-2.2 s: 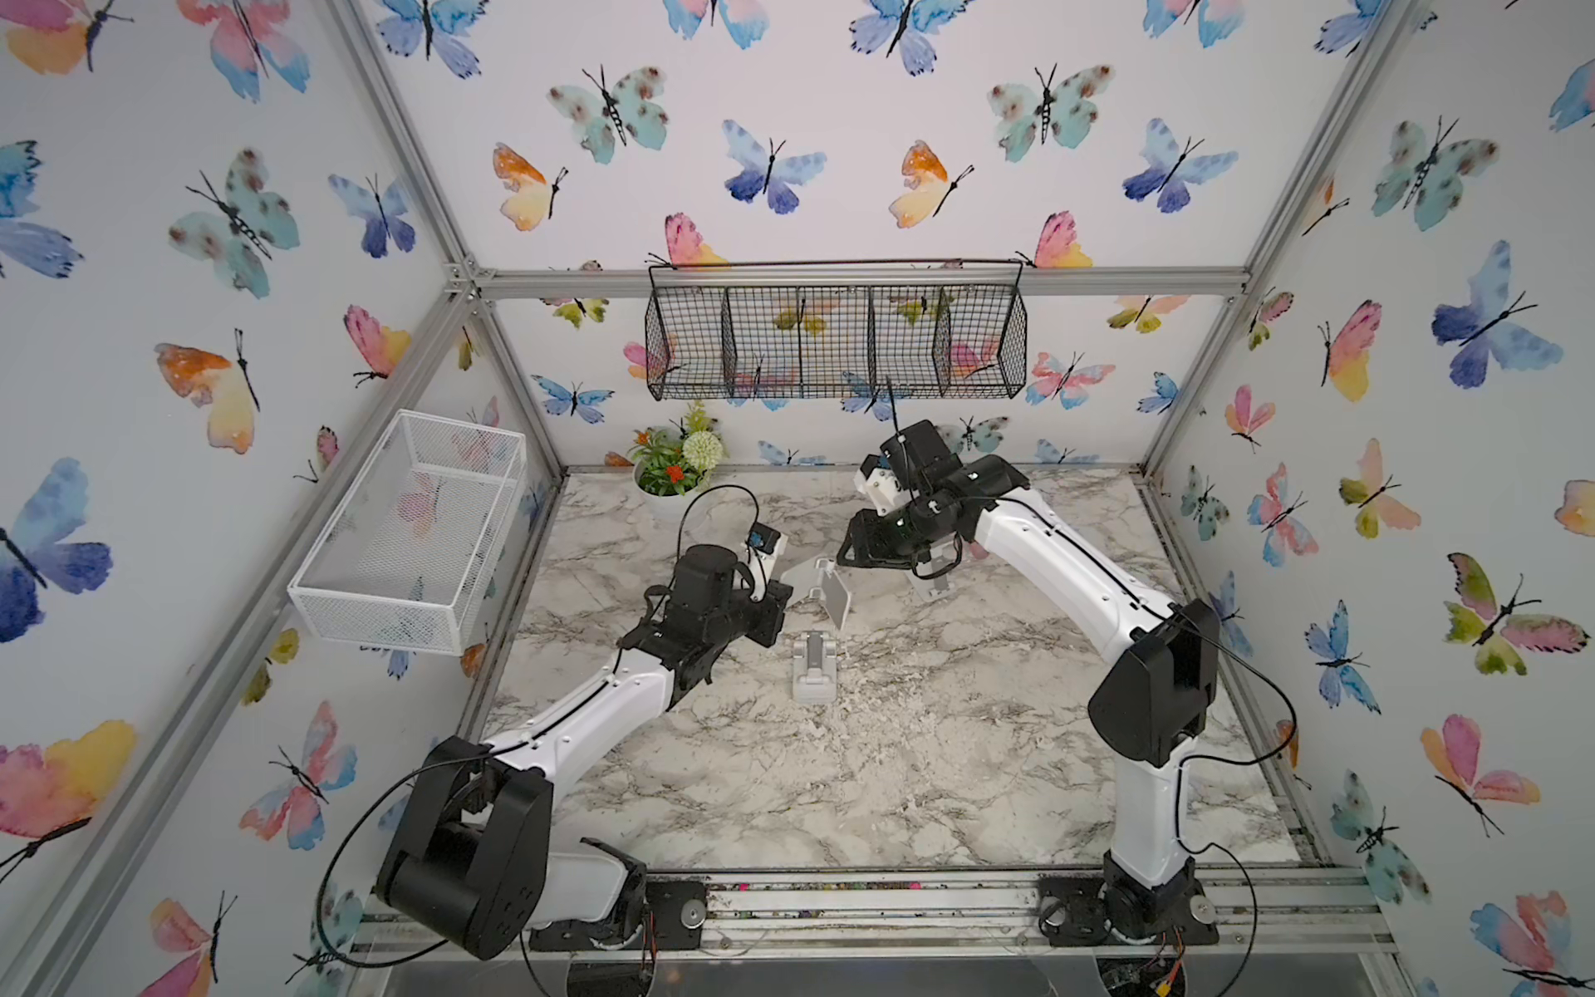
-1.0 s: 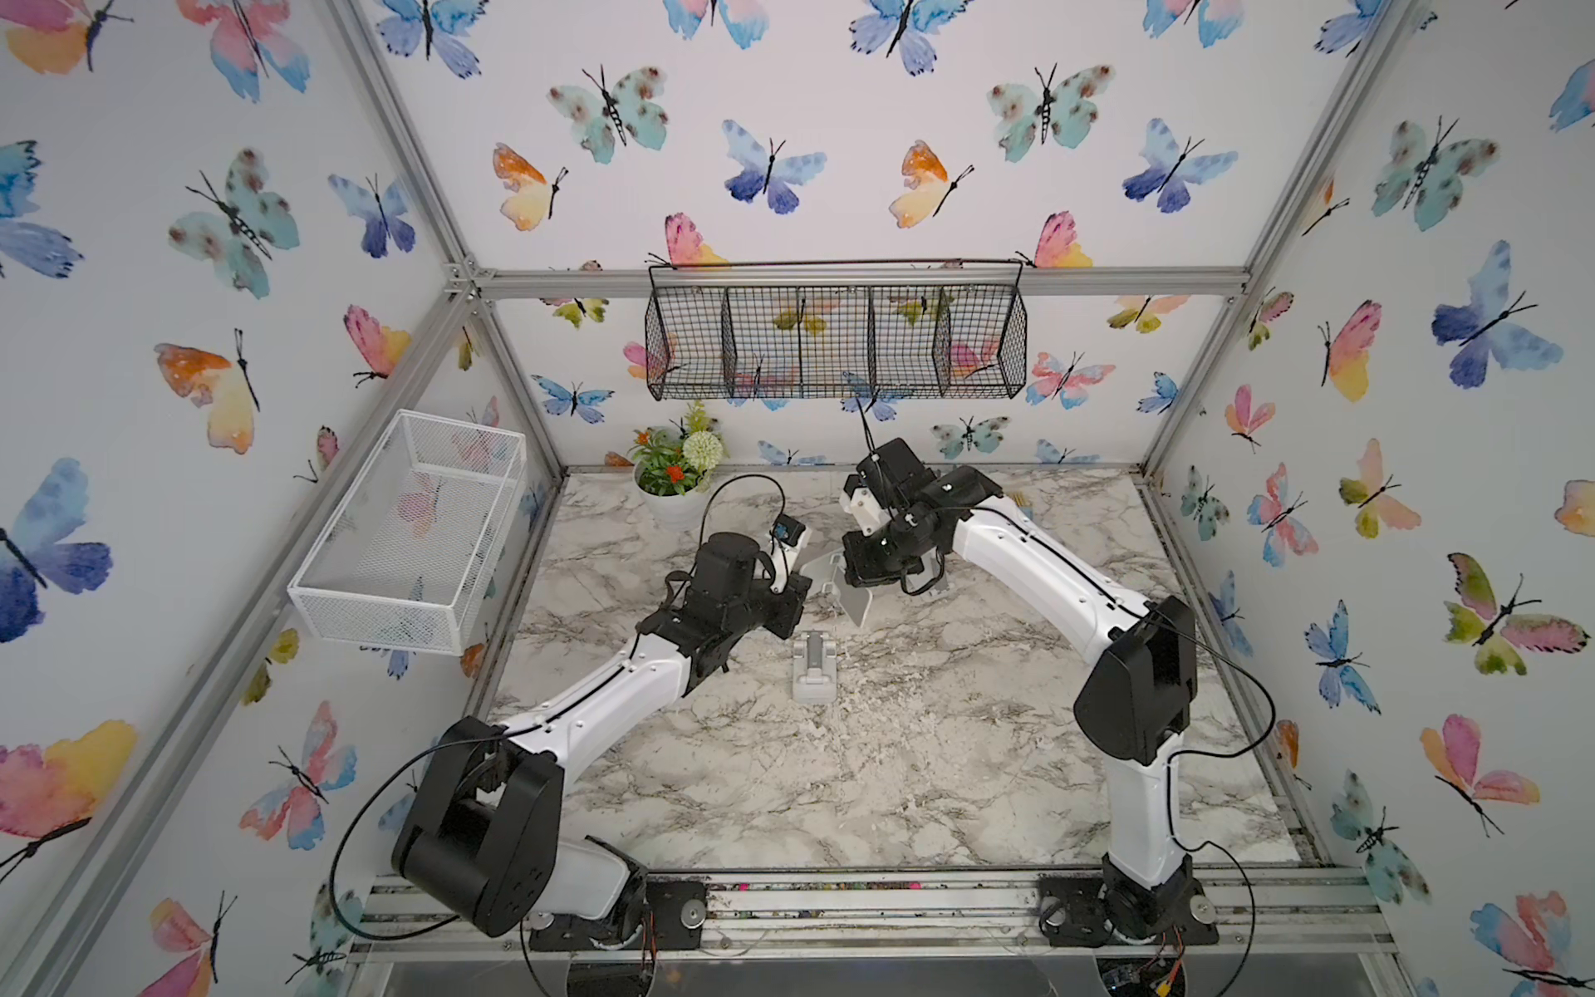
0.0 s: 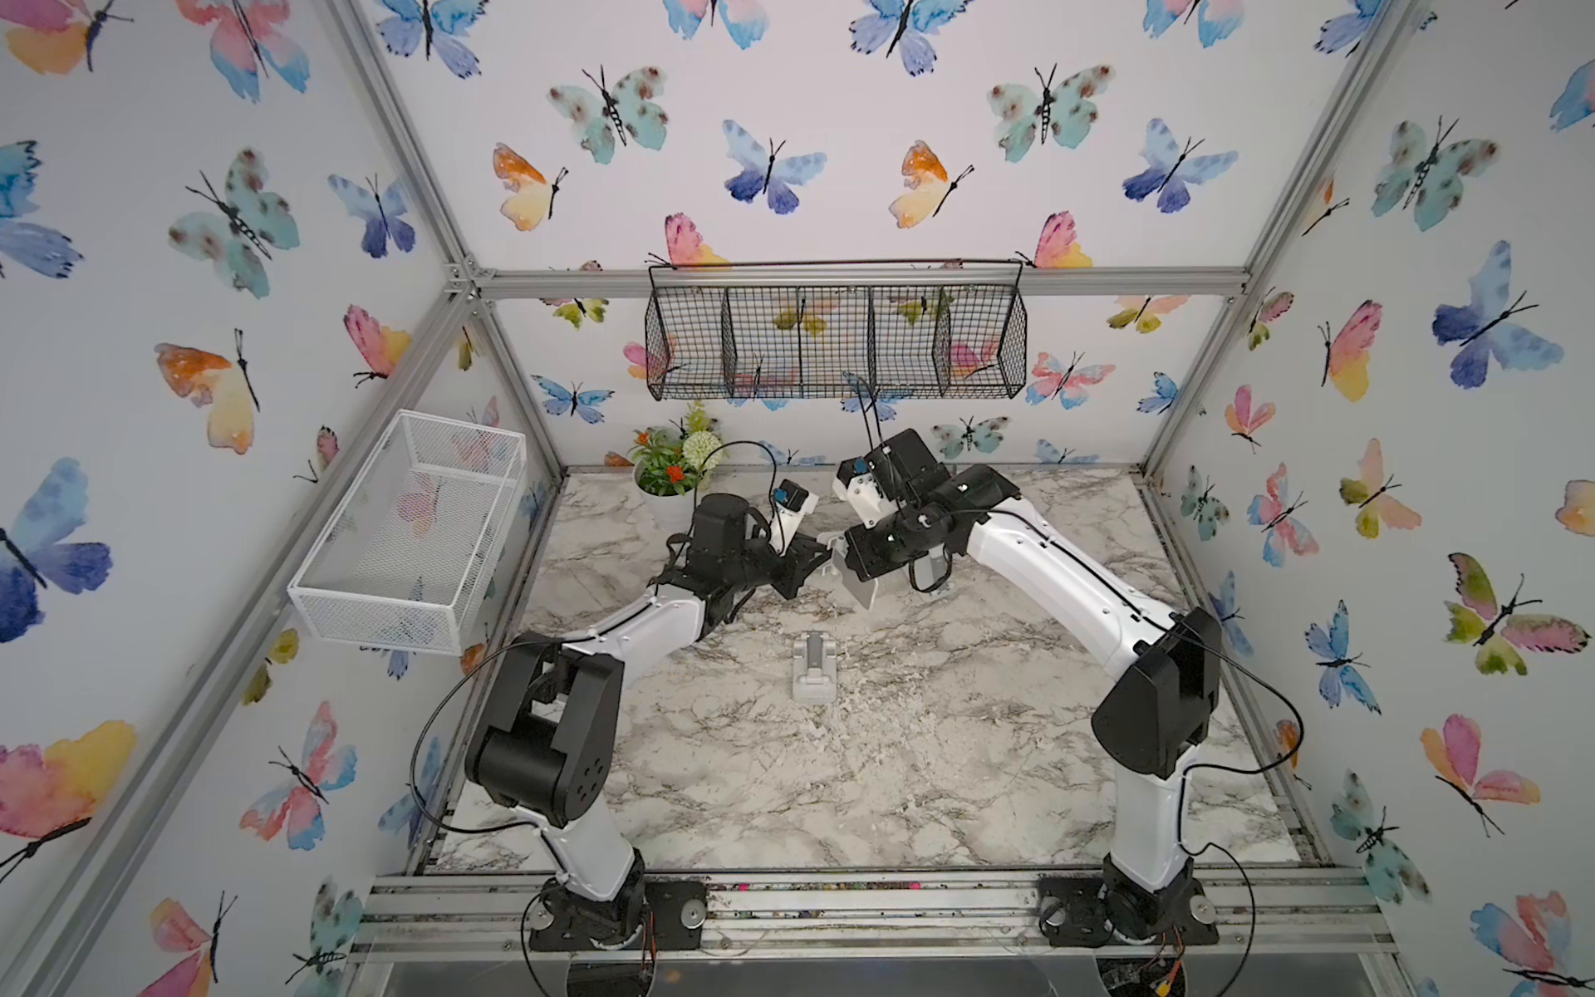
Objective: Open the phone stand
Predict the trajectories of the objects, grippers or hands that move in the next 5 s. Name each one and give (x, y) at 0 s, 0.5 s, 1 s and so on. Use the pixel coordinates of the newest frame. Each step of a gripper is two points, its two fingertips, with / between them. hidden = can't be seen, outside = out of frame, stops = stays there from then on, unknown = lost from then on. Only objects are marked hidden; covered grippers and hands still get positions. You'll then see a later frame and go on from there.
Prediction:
white folding phone stand: (847, 573) (839, 575) (833, 578) (828, 585) (841, 602) (933, 614) (961, 622) stops
robot's left gripper: (820, 544)/(824, 547) (822, 542)/(827, 545) (822, 546)/(827, 550) (756, 497)/(804, 515) (681, 519)/(747, 527) (683, 543)/(749, 551) (695, 552)/(760, 563) (701, 556)/(765, 567) (705, 560)/(768, 571) (710, 560)/(773, 572) (699, 576)/(763, 589)
robot's right gripper: (845, 568)/(847, 567) (830, 572)/(833, 571) (825, 578)/(827, 577) (784, 603)/(786, 601) (829, 585)/(832, 585) (930, 596)/(931, 598) (968, 590)/(969, 592) (967, 595)/(968, 597) (965, 573)/(976, 602) (984, 539)/(1019, 576) (894, 541)/(954, 552)

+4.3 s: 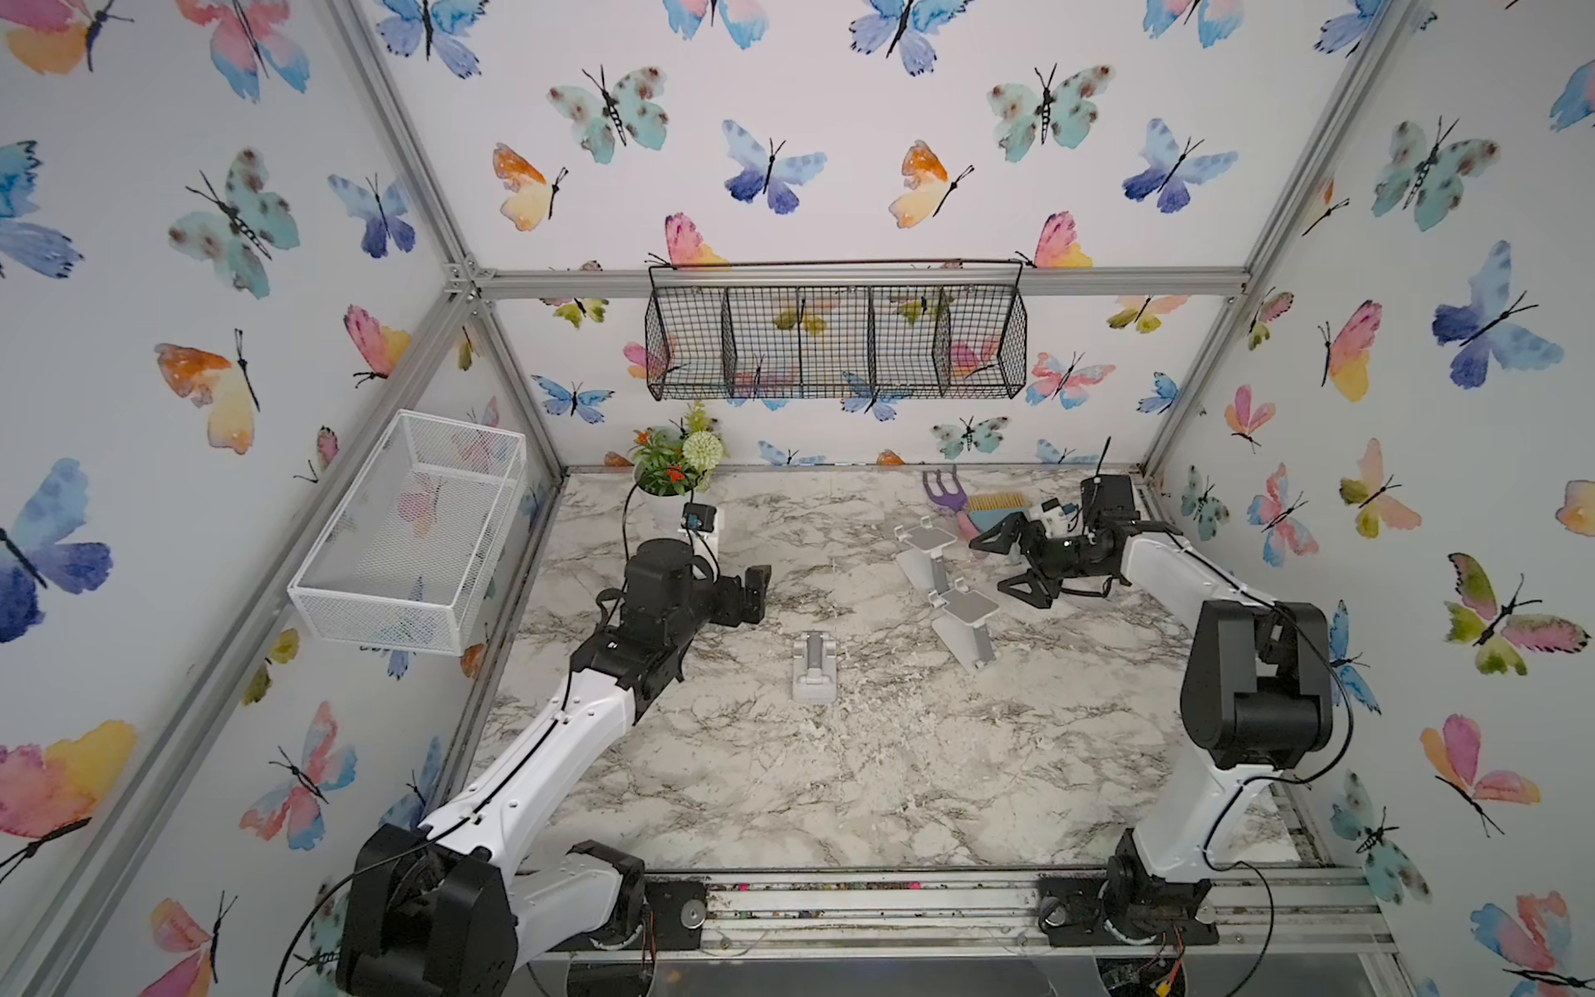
white folding phone stand: (815, 665) (815, 665) (815, 665) (815, 665) (815, 665) (815, 665) (815, 665) (821, 657) (846, 618) (838, 598) (833, 582)
robot's left gripper: (707, 559)/(770, 571) (707, 569)/(770, 582) (677, 595)/(745, 603) (654, 610)/(724, 614) (649, 616)/(720, 619) (652, 616)/(722, 619) (653, 616)/(723, 620) (670, 615)/(737, 621) (710, 624)/(769, 628) (753, 610)/(807, 613) (768, 591)/(819, 591)
robot's right gripper: (972, 545)/(999, 586) (946, 536)/(998, 559) (831, 585)/(894, 587) (804, 659)/(869, 659) (780, 672)/(842, 673) (790, 688)/(845, 686) (799, 687)/(840, 685) (805, 678)/(847, 676) (823, 623)/(862, 634) (814, 574)/(844, 602) (810, 571)/(832, 605)

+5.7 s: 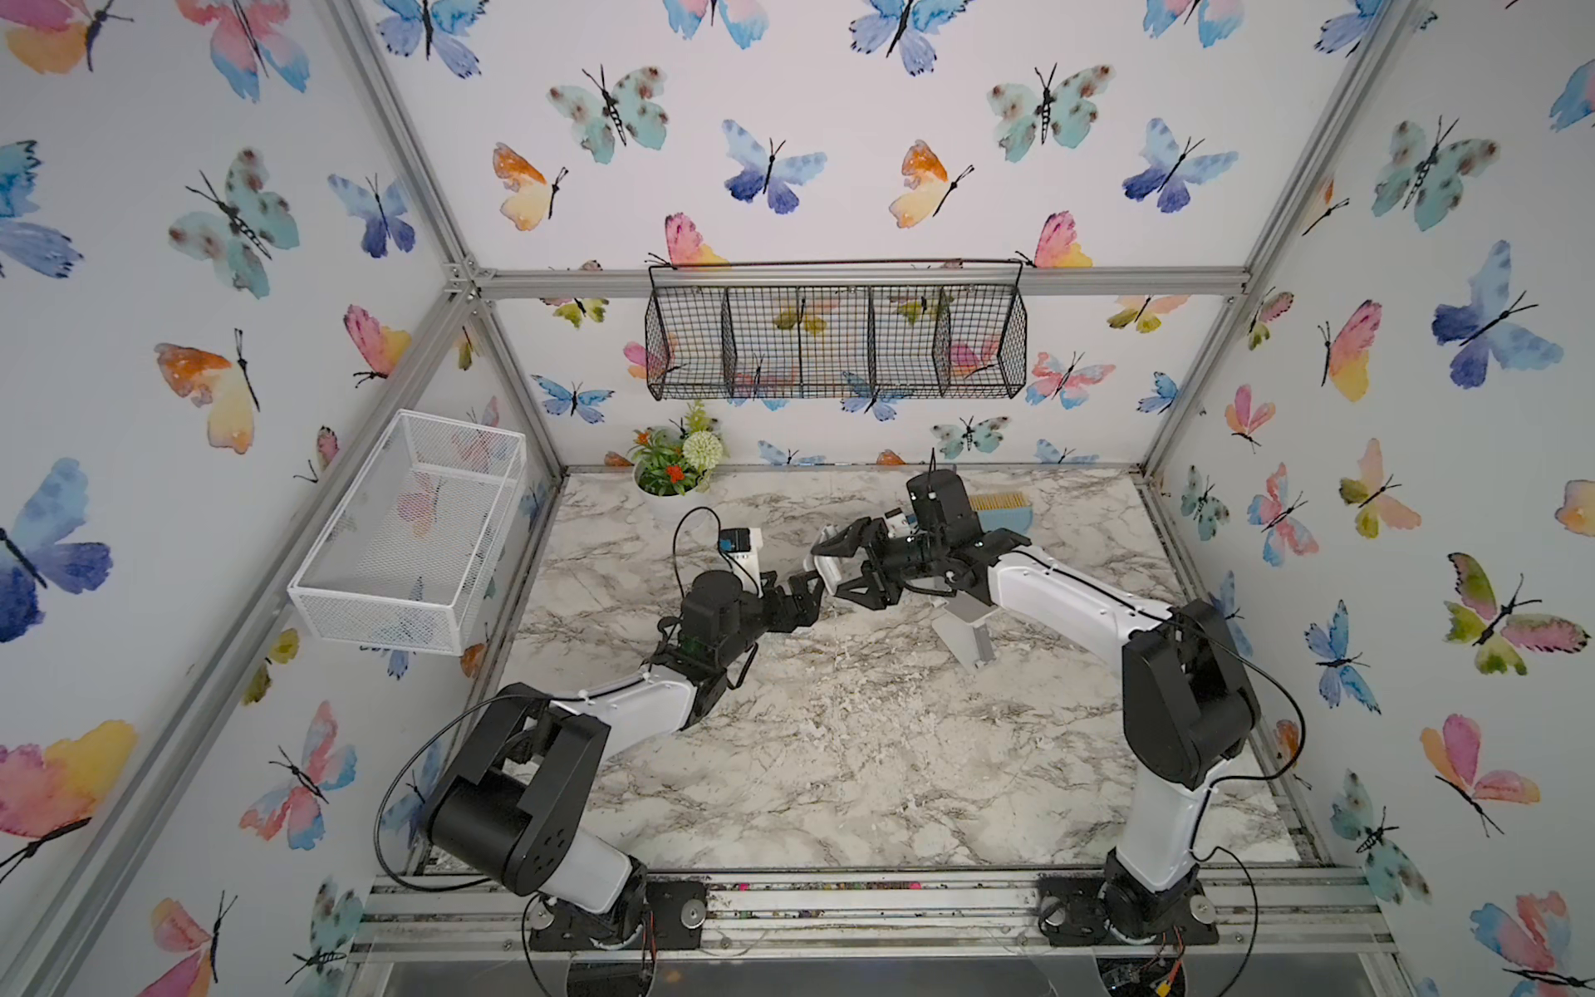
white folding phone stand: (837, 571) (837, 563) (835, 561) (831, 554) (826, 537) (822, 526) (771, 544) (765, 549) (798, 574) (822, 581) (836, 583)
robot's left gripper: (778, 576)/(826, 575) (815, 563)/(829, 565) (819, 561)/(823, 562) (813, 553)/(817, 554) (805, 533)/(809, 534) (795, 529)/(798, 530) (735, 558)/(738, 558) (743, 553)/(747, 553) (772, 584)/(777, 586) (793, 579)/(798, 581) (807, 575)/(812, 578)
robot's right gripper: (812, 554)/(829, 590) (813, 543)/(828, 581) (811, 541)/(826, 578) (812, 537)/(827, 575) (816, 520)/(829, 560) (818, 517)/(831, 558) (844, 512)/(844, 513) (817, 478)/(837, 502) (847, 516)/(886, 524) (838, 554)/(863, 553) (846, 565)/(858, 564)

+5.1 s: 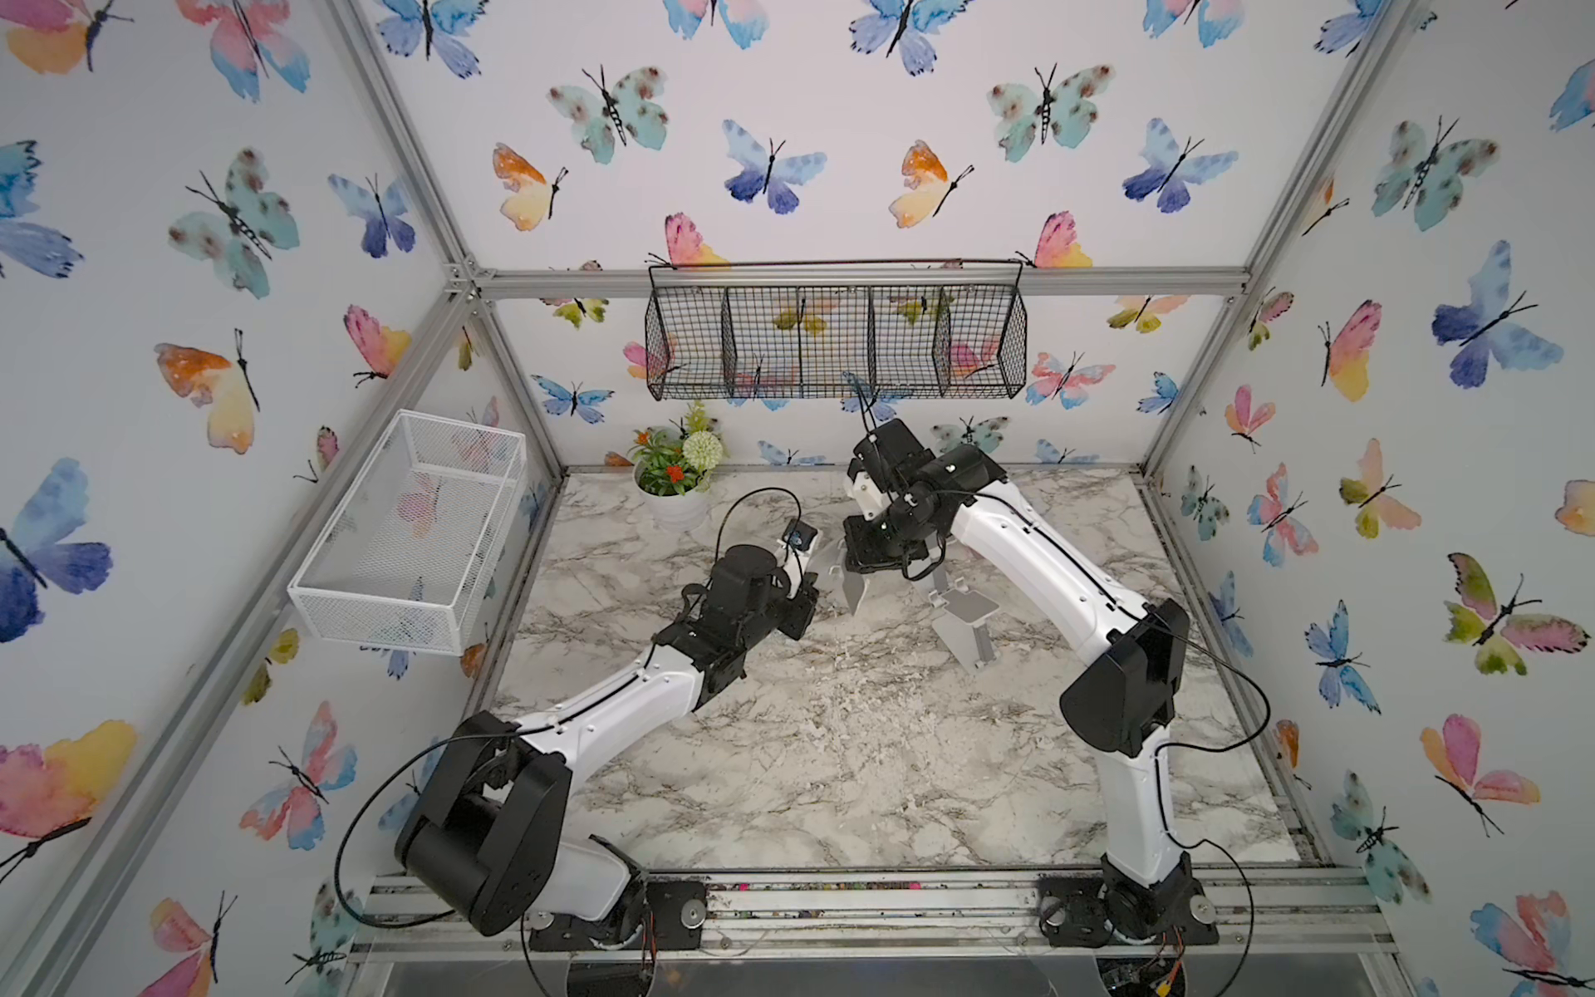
white folding phone stand: (840, 583) (841, 583) (845, 577) (849, 568) (847, 568) (840, 573) (833, 569) (799, 546) (778, 531) (782, 545) (786, 576)
robot's left gripper: (809, 573)/(814, 576) (810, 573)/(815, 577) (803, 556)/(808, 559) (816, 533)/(821, 537) (815, 534)/(820, 539) (820, 539)/(825, 544) (818, 534)/(824, 540) (725, 508)/(733, 510) (725, 523)/(731, 524) (735, 540)/(741, 541) (752, 553)/(756, 553)
robot's right gripper: (846, 567)/(861, 565) (855, 575)/(858, 574) (853, 570)/(856, 569) (854, 563)/(857, 562) (845, 573)/(847, 572) (841, 588)/(844, 587) (836, 588)/(839, 587) (770, 697)/(795, 676) (789, 640)/(845, 613) (837, 587)/(891, 579) (816, 593)/(868, 560)

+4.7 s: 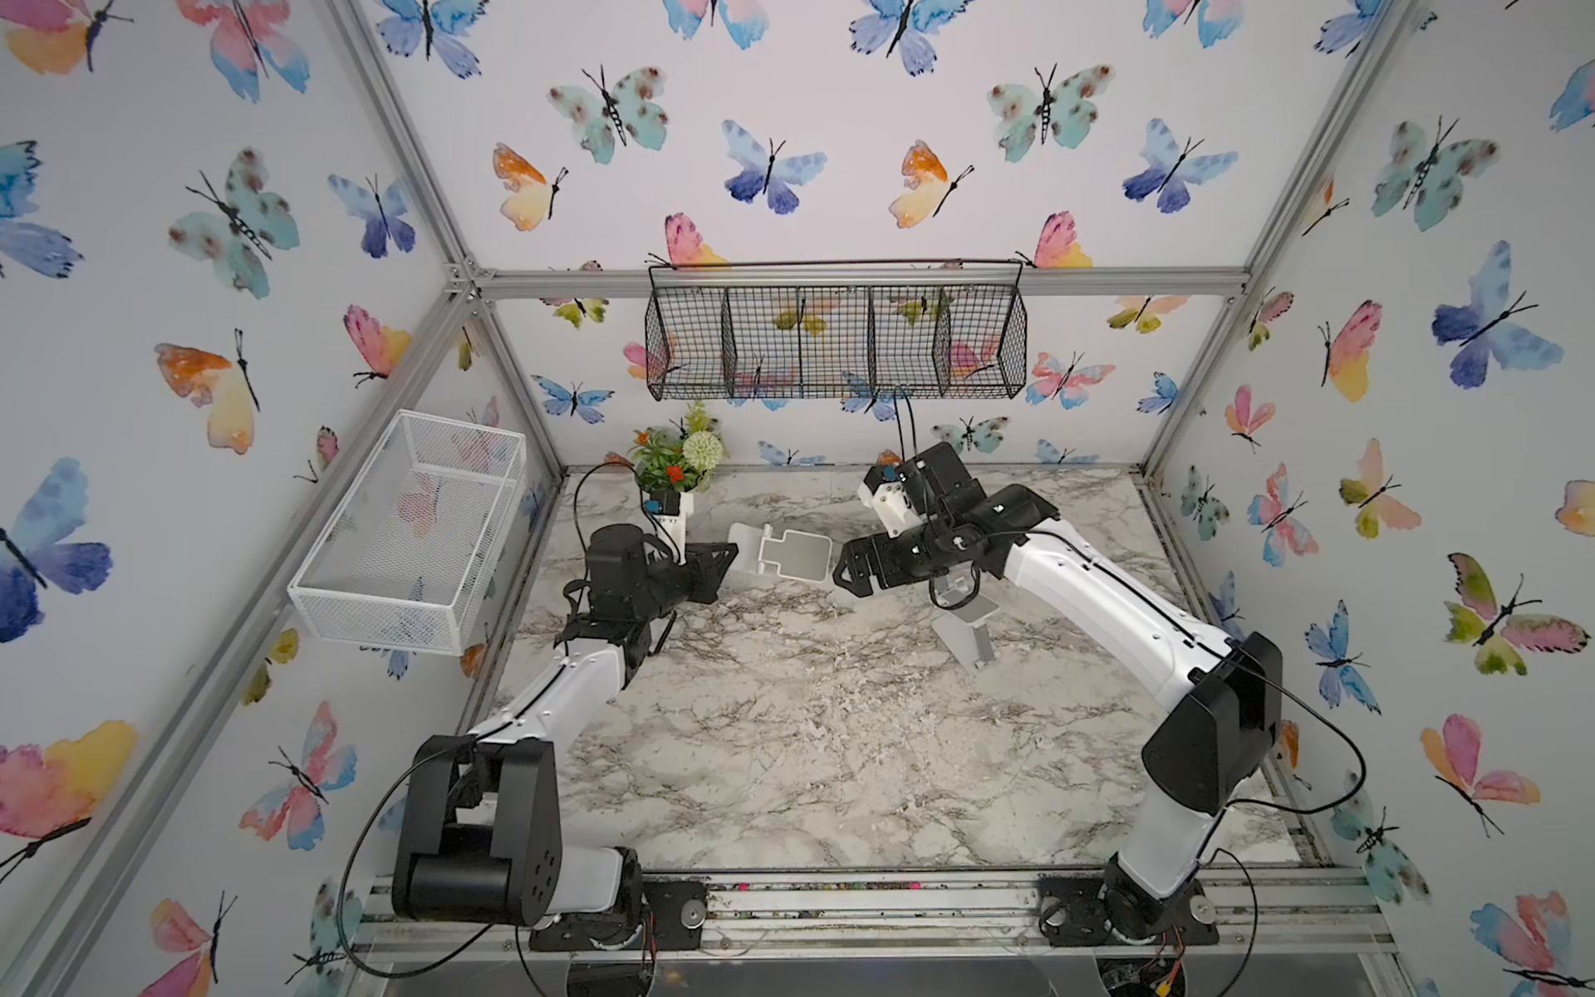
white folding phone stand: (783, 553) (788, 591) (793, 608) (797, 613) (817, 593) (860, 598) (880, 588) stops
robot's left gripper: (732, 547)/(737, 548) (760, 577)/(763, 577) (767, 594)/(771, 594) (773, 597)/(776, 597) (754, 585)/(789, 584) (704, 565)/(756, 560) (704, 583)/(757, 577) (707, 584)/(760, 578) (673, 592)/(732, 588) (592, 638)/(658, 618) (582, 641)/(647, 620)
robot's right gripper: (835, 579)/(889, 566) (804, 619)/(852, 573) (813, 627)/(858, 577) (809, 631)/(839, 597) (821, 599)/(855, 570) (840, 605)/(875, 582) (854, 589)/(892, 569) (847, 576)/(902, 551) (877, 515)/(941, 497) (1020, 590)/(1084, 591) (1034, 616)/(1098, 619)

